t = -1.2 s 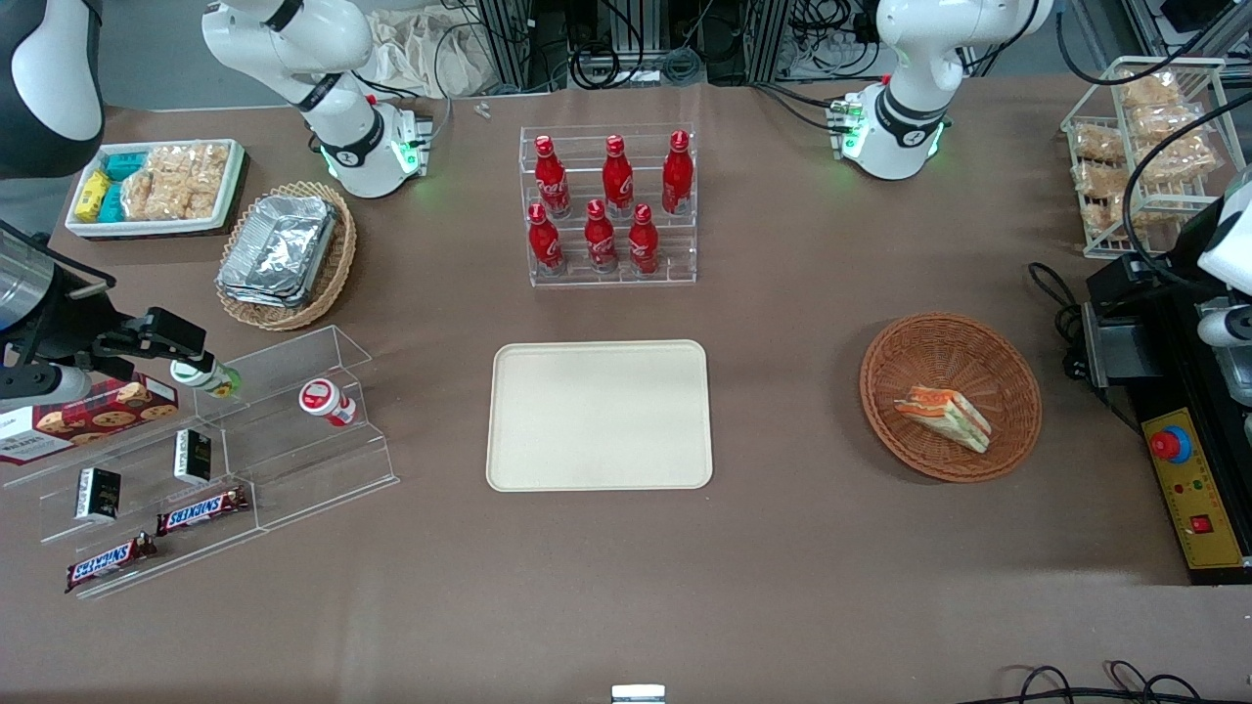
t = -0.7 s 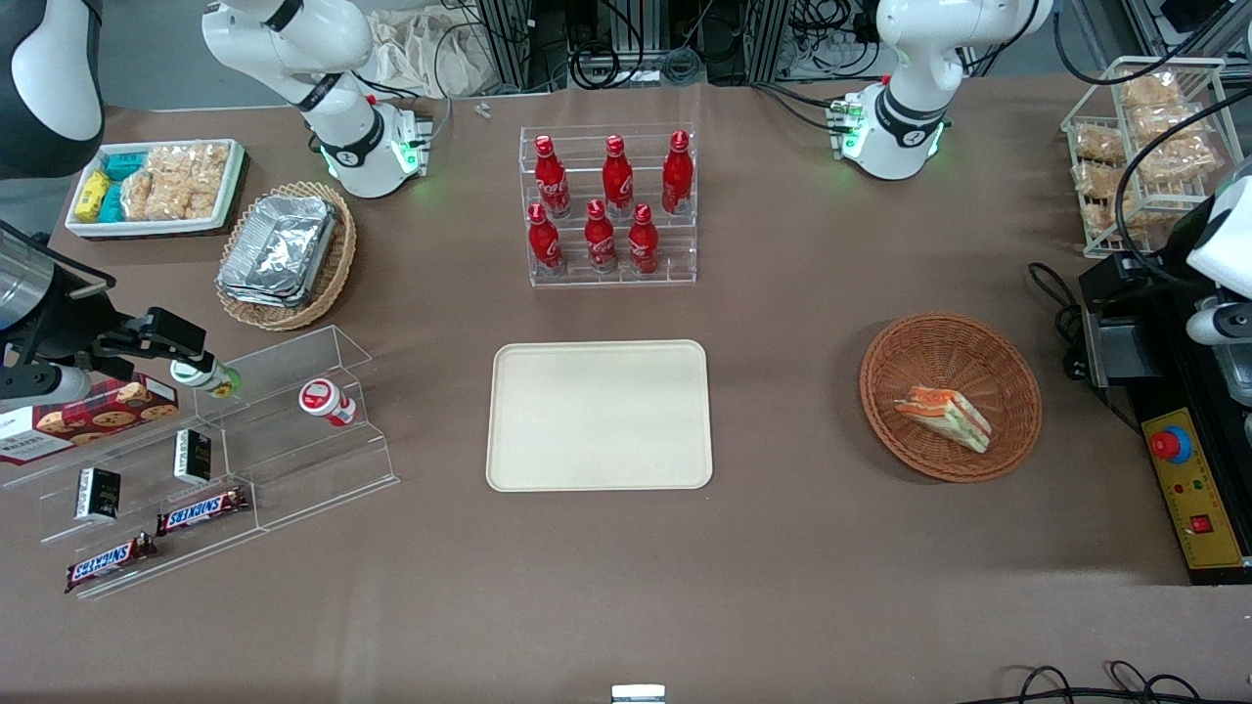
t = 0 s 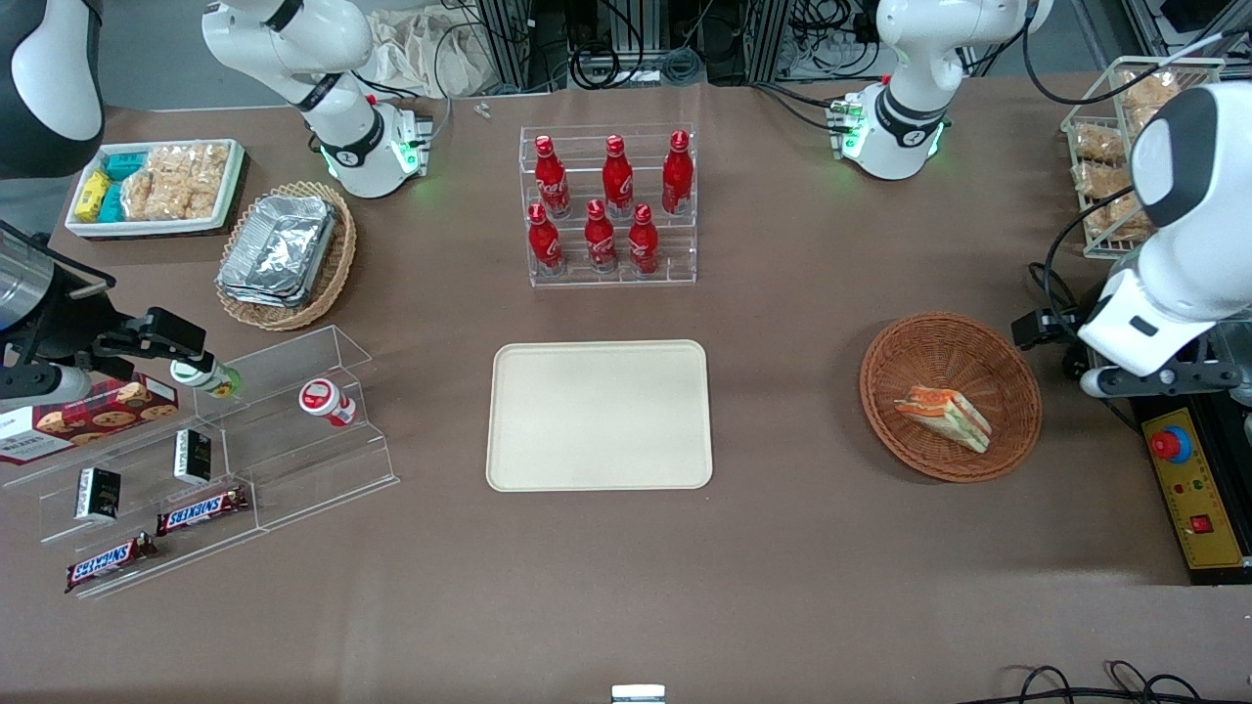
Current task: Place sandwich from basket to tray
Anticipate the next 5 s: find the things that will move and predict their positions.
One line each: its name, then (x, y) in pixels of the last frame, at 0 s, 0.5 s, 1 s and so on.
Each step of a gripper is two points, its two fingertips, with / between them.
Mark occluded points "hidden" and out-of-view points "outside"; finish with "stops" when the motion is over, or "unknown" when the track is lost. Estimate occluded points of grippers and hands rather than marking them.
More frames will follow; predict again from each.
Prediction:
wrapped triangular sandwich: (945, 417) (945, 417) (945, 417) (945, 417) (945, 417) (959, 404) (993, 367) (1000, 330) (919, 324) (796, 349) (716, 383)
gripper: (1024, 344)/(1099, 339) (988, 370)/(1050, 352) (966, 405)/(1008, 370) (954, 429)/(978, 383) (942, 433)/(964, 389) (958, 416)/(965, 398) (1005, 378)/(1010, 366) (1031, 330)/(1037, 321) (921, 308)/(931, 303) (782, 323)/(792, 321) (692, 355)/(700, 356)

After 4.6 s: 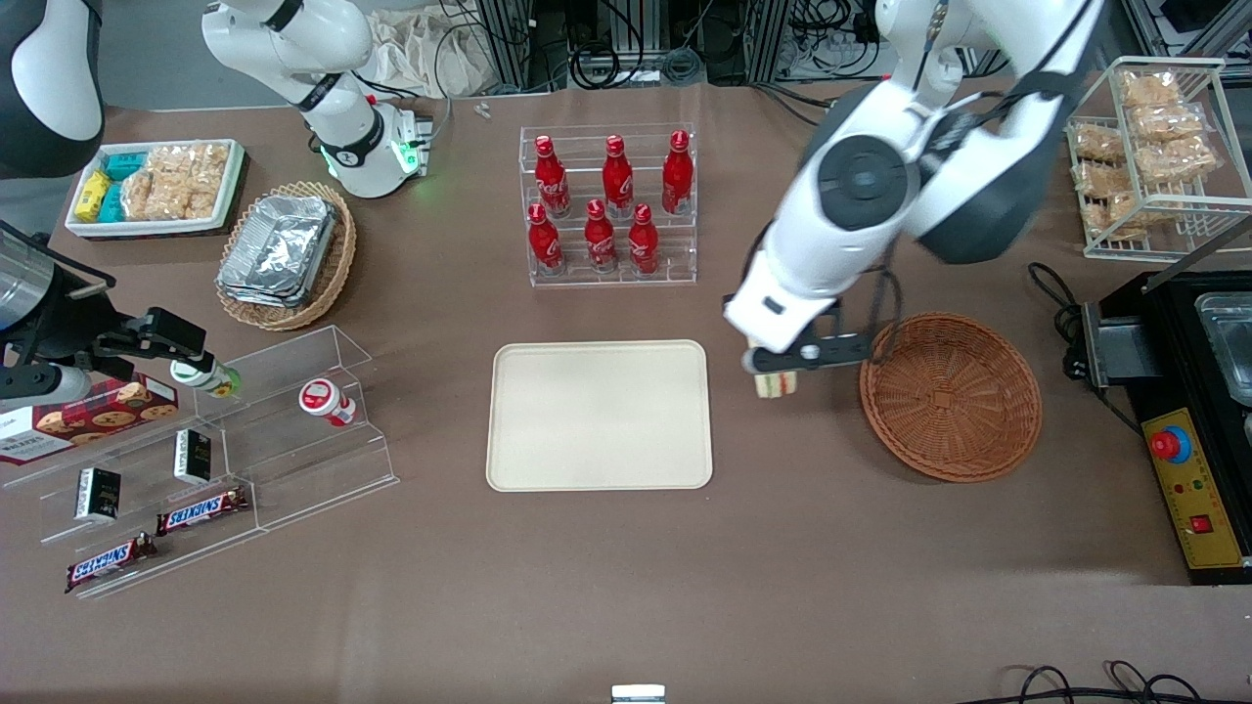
wrapped triangular sandwich: (775, 358) (703, 388) (676, 408) stops
gripper: (763, 327)/(772, 326) (684, 361)/(693, 361) (664, 386)/(672, 387) (666, 396)/(693, 396) (688, 393)/(744, 391) (806, 359)/(874, 362) (918, 309)/(999, 305) (985, 308)/(1070, 296) (1020, 308)/(1107, 296) (1047, 307)/(1132, 293) (1056, 307)/(1142, 295)

